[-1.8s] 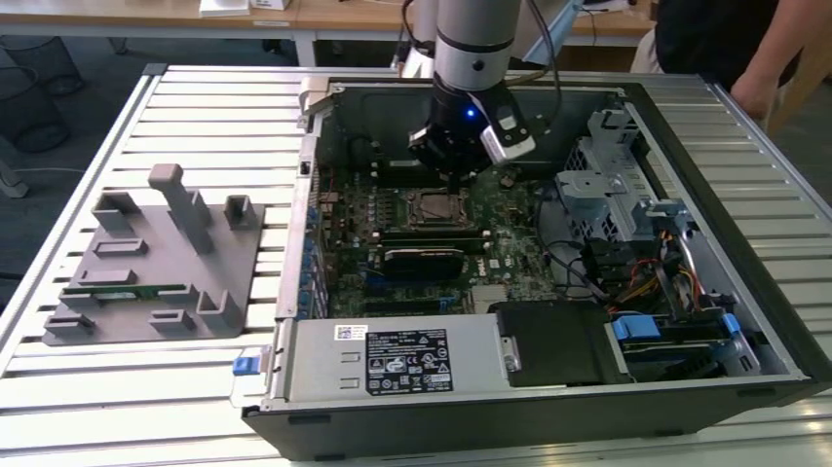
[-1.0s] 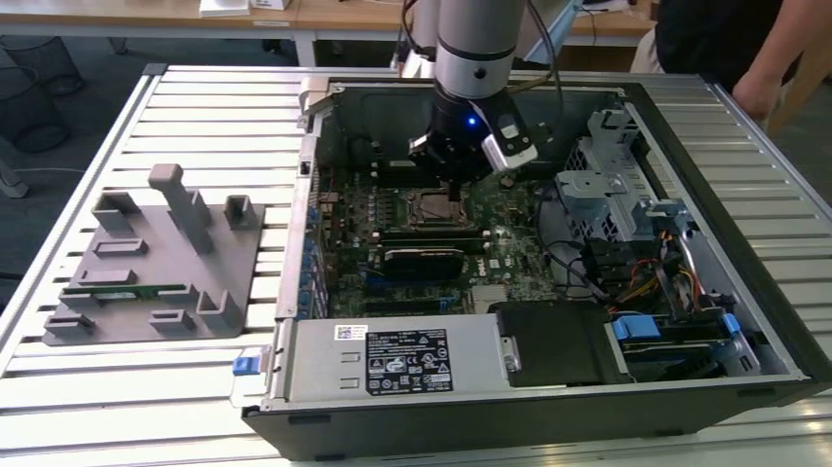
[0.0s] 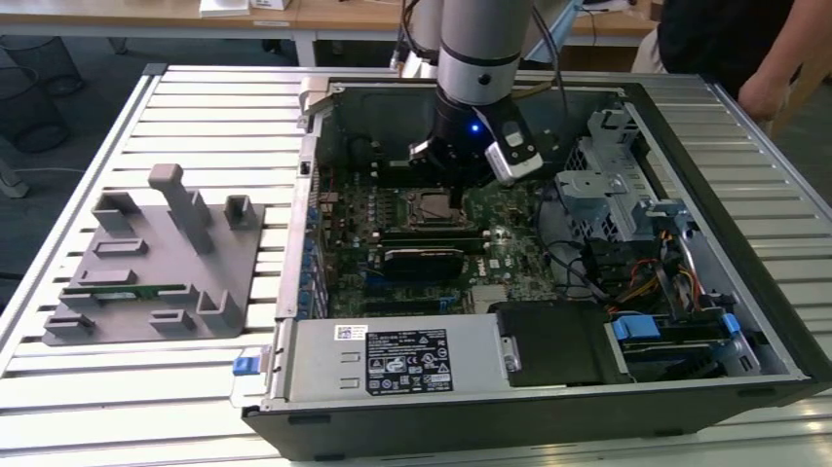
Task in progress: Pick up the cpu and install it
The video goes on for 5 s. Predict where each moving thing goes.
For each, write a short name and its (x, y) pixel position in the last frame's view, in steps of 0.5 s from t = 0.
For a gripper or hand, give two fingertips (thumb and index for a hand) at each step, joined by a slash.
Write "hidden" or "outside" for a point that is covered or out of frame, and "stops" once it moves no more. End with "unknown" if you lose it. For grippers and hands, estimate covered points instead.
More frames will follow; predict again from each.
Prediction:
gripper: (452, 211)/(452, 211) (452, 209)/(452, 209) (452, 215)/(451, 215) (452, 219)/(451, 219) (452, 219)/(451, 219) (451, 220)/(450, 220) (449, 224)/(449, 224) (440, 225)/(440, 225) (436, 227)/(435, 227) (433, 229)/(432, 229) (426, 230)/(426, 230)

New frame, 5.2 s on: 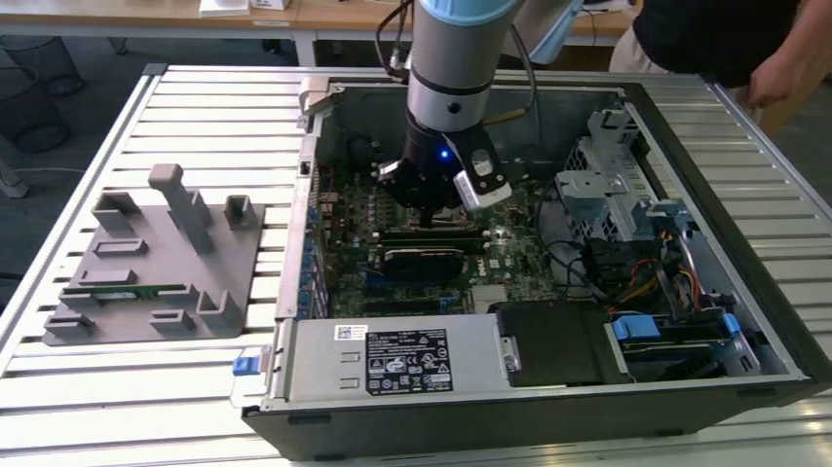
human hand: (745, 99)/(755, 109) (748, 97)/(757, 108) (751, 96)/(758, 107) (752, 95)/(759, 106) (751, 95)/(758, 105) (750, 94)/(757, 104) (752, 95)/(759, 106) (754, 97)/(762, 108) (768, 101)/(775, 111) (794, 112)/(803, 124) outside

